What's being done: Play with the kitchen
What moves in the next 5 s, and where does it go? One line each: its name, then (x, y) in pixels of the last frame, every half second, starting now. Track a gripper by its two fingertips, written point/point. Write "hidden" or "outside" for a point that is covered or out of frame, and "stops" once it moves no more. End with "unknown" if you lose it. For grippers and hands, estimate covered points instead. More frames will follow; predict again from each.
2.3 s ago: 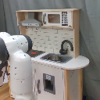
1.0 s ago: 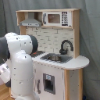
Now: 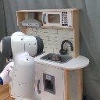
gripper: (23, 62)/(28, 70) (24, 62)/(29, 70) (24, 62)/(29, 70) (26, 63)/(29, 67) (27, 65)/(27, 65) (27, 65)/(27, 65) (27, 65)/(27, 65) (27, 65)/(27, 65) (27, 65)/(27, 65) (27, 65)/(27, 65) (24, 65)/(31, 65)

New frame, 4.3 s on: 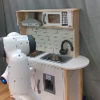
gripper: (27, 65)/(27, 65) (26, 65)/(29, 65) (25, 64)/(32, 67) (23, 63)/(30, 67) (18, 60)/(25, 62) (14, 57)/(21, 61) (12, 54)/(19, 57) (12, 49)/(18, 54) (12, 45)/(18, 51) (13, 42)/(18, 49) (14, 39)/(18, 47)

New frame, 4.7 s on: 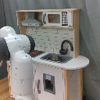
gripper: (13, 41)/(18, 48) (15, 37)/(18, 46) (18, 32)/(19, 42) (21, 29)/(21, 39) (24, 28)/(22, 38) (26, 28)/(24, 38) (30, 29)/(25, 38) (34, 31)/(29, 39) (42, 32)/(35, 39) (44, 37)/(37, 43) (47, 40)/(40, 46)

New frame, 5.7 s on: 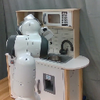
small silver pot: (54, 58) (54, 58) (54, 58) (54, 58) (54, 58) (54, 58) (55, 57) (53, 53) (46, 47) (39, 42) (33, 42)
gripper: (51, 44)/(43, 49) (53, 48)/(45, 53) (55, 52)/(47, 56) (55, 54)/(46, 58) (55, 55)/(47, 59) (53, 58)/(49, 60) (51, 59)/(51, 59) (48, 54)/(48, 54) (41, 47)/(41, 47) (31, 44)/(31, 44) (24, 45)/(24, 45)

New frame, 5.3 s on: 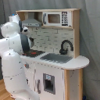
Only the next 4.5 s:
small silver pot: (29, 42) (27, 42) (26, 43) (25, 43) (25, 45) (25, 47) (25, 48) stops
gripper: (23, 44)/(23, 44) (21, 44)/(21, 44) (20, 44)/(20, 44) (19, 45)/(19, 45) (19, 46)/(19, 46) (19, 49)/(19, 49) (20, 49)/(20, 49) (20, 48)/(20, 48) (23, 47)/(16, 50) (21, 42)/(14, 45)

